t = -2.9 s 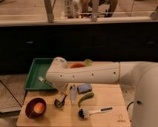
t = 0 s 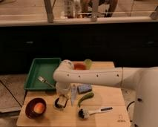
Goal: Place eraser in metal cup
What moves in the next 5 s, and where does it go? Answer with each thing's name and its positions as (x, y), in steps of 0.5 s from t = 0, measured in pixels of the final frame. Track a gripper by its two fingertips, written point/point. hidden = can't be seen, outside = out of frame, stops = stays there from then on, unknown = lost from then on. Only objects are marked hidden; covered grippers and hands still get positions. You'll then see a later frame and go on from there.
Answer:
whiteboard eraser: (63, 101) (63, 101) (64, 101) (62, 102) (61, 103) (61, 103) (60, 103) (60, 104) (59, 104) (58, 104) (57, 104)
robot's right gripper: (63, 98)/(62, 97) (63, 98)/(62, 98) (64, 98)/(62, 98) (62, 99)/(61, 99) (61, 100)/(60, 100) (61, 100)/(59, 100) (60, 101)/(59, 100) (60, 101)/(59, 101) (61, 102)/(57, 101) (66, 103)/(51, 100) (67, 103)/(49, 99)

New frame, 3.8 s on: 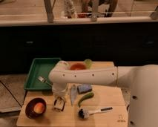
robot's right gripper: (60, 101)/(59, 101) (64, 103)/(53, 101) (67, 103)/(49, 99) (67, 103)/(49, 100) (68, 103)/(49, 98) stops

